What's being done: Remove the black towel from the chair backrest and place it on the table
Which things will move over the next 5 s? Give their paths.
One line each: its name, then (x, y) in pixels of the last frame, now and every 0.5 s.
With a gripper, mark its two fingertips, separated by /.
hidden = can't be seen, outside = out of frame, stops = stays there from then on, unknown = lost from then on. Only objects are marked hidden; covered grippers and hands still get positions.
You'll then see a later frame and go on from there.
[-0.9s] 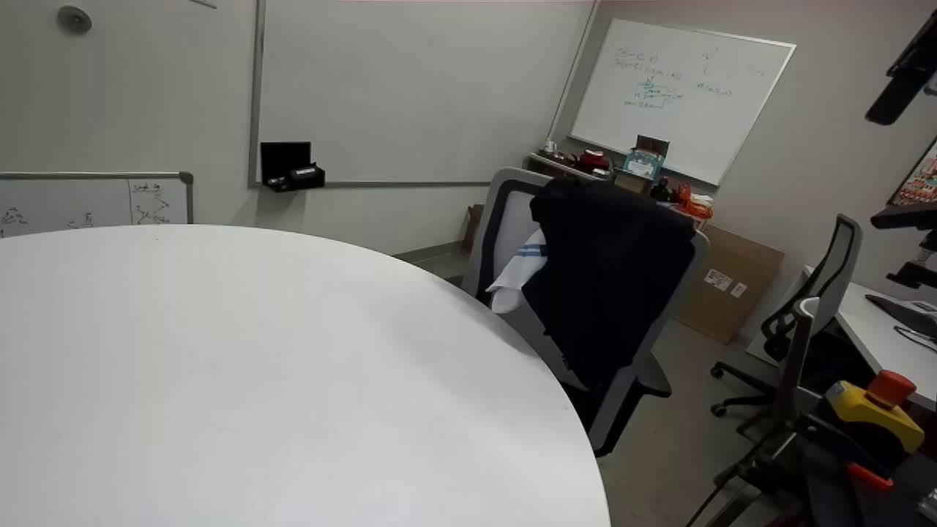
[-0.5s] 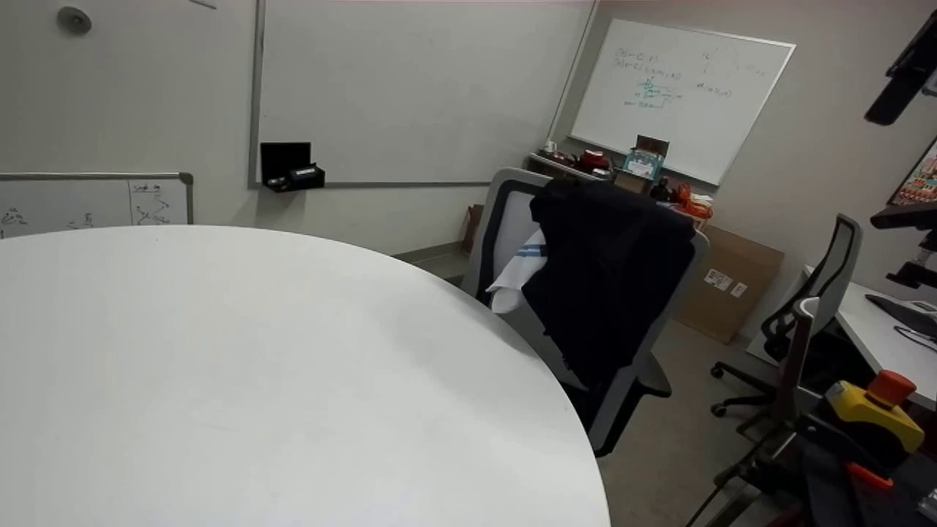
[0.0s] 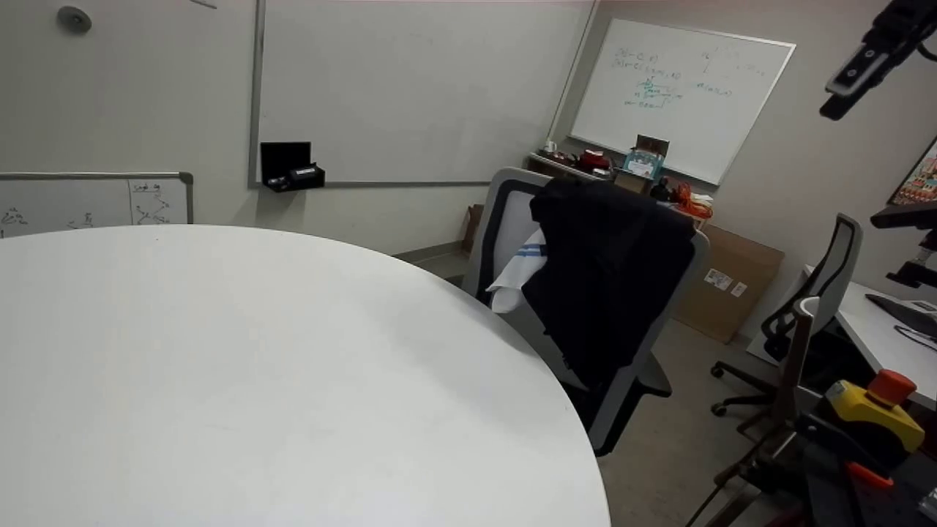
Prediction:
black towel: (606, 272) (606, 272) (606, 272) (606, 272) (606, 272) (606, 272) (606, 272) (606, 272) (606, 266) (605, 261) (606, 249)
gripper: (826, 117)/(832, 98) (787, 159)/(756, 147) (764, 180)/(719, 170) (731, 188)/(684, 180) (701, 190)/(654, 182) (690, 205)/(643, 200) (676, 216)/(640, 215) (660, 220)/(642, 220) (648, 218)/(647, 218) (646, 196)/(645, 196) (649, 147)/(648, 146)

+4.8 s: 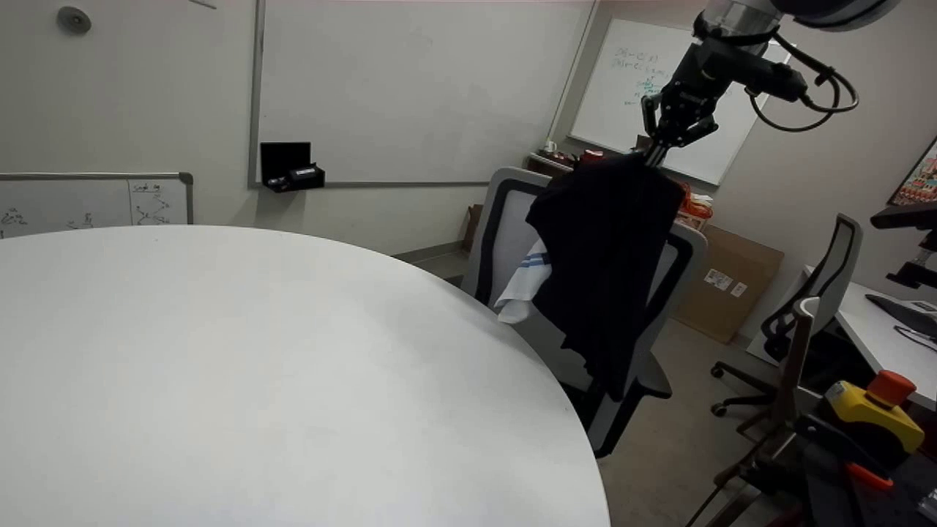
black towel: (605, 258) (607, 237) (610, 206) (611, 163) (615, 107) (593, 43) (533, 6) (486, 61) (478, 166) (472, 270) (464, 370)
gripper: (647, 166)/(646, 165) (653, 120)/(652, 119) (659, 59)/(658, 59) outside outside outside outside outside outside (592, 86)/(584, 79) (624, 128)/(603, 115)

